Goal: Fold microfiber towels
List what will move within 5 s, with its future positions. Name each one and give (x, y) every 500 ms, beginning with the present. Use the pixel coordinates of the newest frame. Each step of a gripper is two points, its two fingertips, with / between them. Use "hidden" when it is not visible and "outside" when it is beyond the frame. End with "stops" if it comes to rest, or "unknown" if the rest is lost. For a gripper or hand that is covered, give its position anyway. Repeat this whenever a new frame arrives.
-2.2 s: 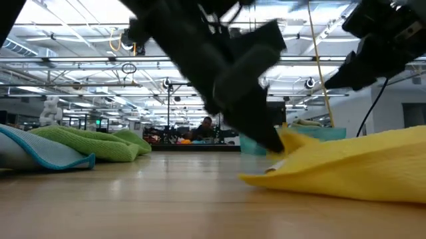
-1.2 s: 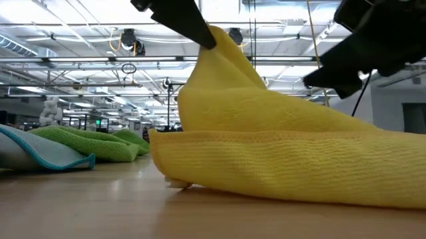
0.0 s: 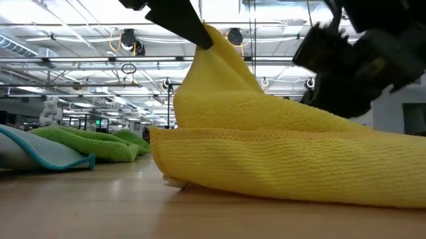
yellow microfiber towel: (290, 143) (286, 143) (256, 154) (256, 155) (256, 155) (256, 155) (256, 156) stops
robot's left gripper: (210, 45)/(210, 45) (193, 55)/(193, 56) (152, 73)/(152, 73) (153, 73)/(153, 73) (153, 74)/(153, 74) (152, 73)/(153, 74) (154, 74)/(154, 74) (168, 73)/(168, 73) (166, 77)/(166, 77) (170, 74)/(170, 74) (174, 72)/(174, 72)
robot's right gripper: (287, 138)/(287, 139) (356, 95)/(355, 96) (394, 119)/(392, 121) (363, 123)/(364, 126) (367, 157)/(376, 163) (370, 160)/(371, 165) (337, 132)/(337, 132) (384, 153)/(367, 146) outside/(421, 144) (395, 156)/(398, 163) (383, 161)/(391, 176)

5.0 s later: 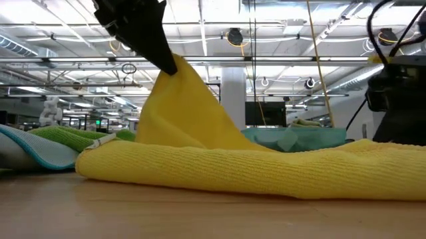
yellow microfiber towel: (260, 156) (260, 155) (260, 155) (260, 151) (276, 123) (226, 113) (260, 141) (280, 133) (276, 147) (273, 156) (270, 150)
robot's left gripper: (174, 72)/(174, 72) (183, 66)/(184, 66) (184, 65)/(185, 65) (185, 64)/(186, 64) outside outside (174, 63)/(174, 63) (188, 73)/(188, 73) (167, 95)/(167, 96) (140, 114)/(140, 114) (139, 101)/(139, 101)
robot's right gripper: (383, 161)/(391, 176) (345, 151)/(354, 163) (338, 151)/(344, 159) (323, 135)/(323, 135) (318, 50)/(318, 50) (370, 22)/(370, 22) (337, 63)/(337, 63) (340, 58)/(339, 58) (377, 99)/(377, 99) (425, 130)/(424, 130) outside

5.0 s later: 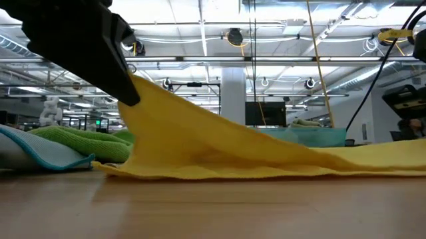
yellow microfiber towel: (270, 150) (270, 151) (271, 157) (272, 162) (273, 164) (273, 165) (277, 165) (275, 165) (273, 165) (272, 165) (264, 163)
robot's left gripper: (139, 101)/(139, 101) (132, 105)/(131, 105) (136, 102)/(133, 101) (147, 99)/(143, 99) (170, 138)/(171, 139) (146, 168)/(147, 171) (148, 169)/(150, 172) (160, 101)/(161, 100) (148, 133)/(148, 130) (146, 155)/(145, 154) (145, 146)/(145, 146)
robot's right gripper: outside outside outside outside outside/(418, 119) outside outside outside outside (349, 83)/(349, 83) (245, 88)/(245, 92)

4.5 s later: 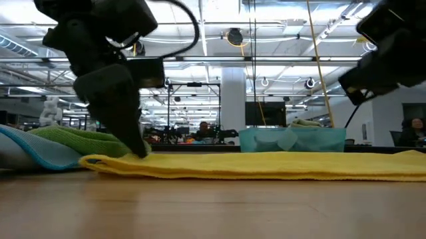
yellow microfiber towel: (272, 165) (264, 163) (256, 161) (255, 159) (256, 158) (258, 147) (258, 147) (258, 146) (260, 149) (265, 137) (270, 124)
robot's left gripper: (146, 155)/(145, 154) (145, 146)/(145, 146) (146, 125)/(145, 125) (154, 115)/(154, 115) (156, 111)/(155, 110) (143, 107)/(152, 97) (134, 150)/(140, 150) (133, 148)/(133, 148) (135, 146)/(135, 146) (135, 146)/(135, 146) (139, 103)/(139, 103)
robot's right gripper: (349, 83)/(349, 83) (245, 88)/(245, 92) (166, 107)/(170, 120) (159, 122)/(160, 134) (167, 133)/(167, 133) (189, 107)/(189, 108) (191, 103)/(191, 103) (191, 103)/(191, 103) (182, 76)/(175, 85) (181, 100)/(175, 102) (175, 51)/(175, 51)

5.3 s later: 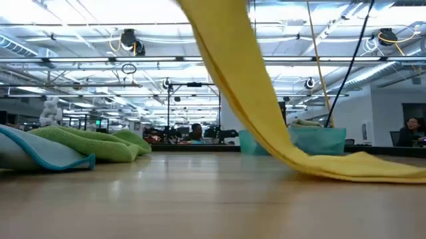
yellow microfiber towel: (273, 116) (258, 122) (250, 133) (242, 139) (240, 140) (241, 137) (248, 142) (255, 152) (261, 153) (259, 164) (258, 173)
robot's left gripper: outside outside (181, 29)/(181, 29) (182, 58)/(182, 58) (176, 62)/(176, 61) (162, 73)/(162, 73) (153, 75)/(153, 74) (146, 118)/(146, 117) (142, 123)/(140, 121) (125, 110)/(106, 90) (205, 142)/(204, 135)
robot's right gripper: outside outside (246, 10)/(246, 10) (248, 56)/(248, 56) (265, 53)/(265, 53) (273, 76)/(273, 76) (300, 96)/(299, 96) (312, 137)/(312, 138) (357, 138)/(339, 151) outside/(396, 146) (344, 54)/(314, 78)

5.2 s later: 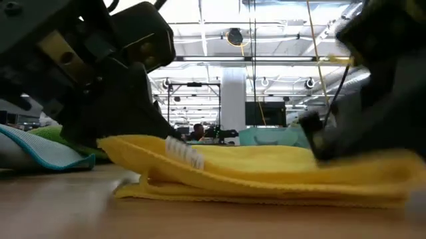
yellow microfiber towel: (260, 174) (254, 174) (254, 174) (252, 173) (245, 168) (238, 164) (229, 152) (229, 135) (201, 134) (155, 144) (146, 160)
robot's left gripper: (198, 182)/(198, 181) (215, 105)/(219, 101) (200, 148)/(206, 146) (204, 161)/(203, 159) (205, 156)/(205, 156) (210, 145)/(210, 145) (212, 135)/(212, 135) (200, 104)/(200, 104) (171, 91)/(169, 91) (119, 80)/(114, 76) (127, 41)/(97, 4)
robot's right gripper: (331, 162)/(319, 165) (334, 106)/(327, 110) (315, 106)/(310, 111) (285, 119)/(284, 133) (267, 123)/(269, 135) (272, 136)/(273, 145) (267, 130)/(267, 131) (265, 89)/(265, 89) (246, 97)/(246, 98) (240, 107)/(237, 114) (278, 114)/(255, 143)

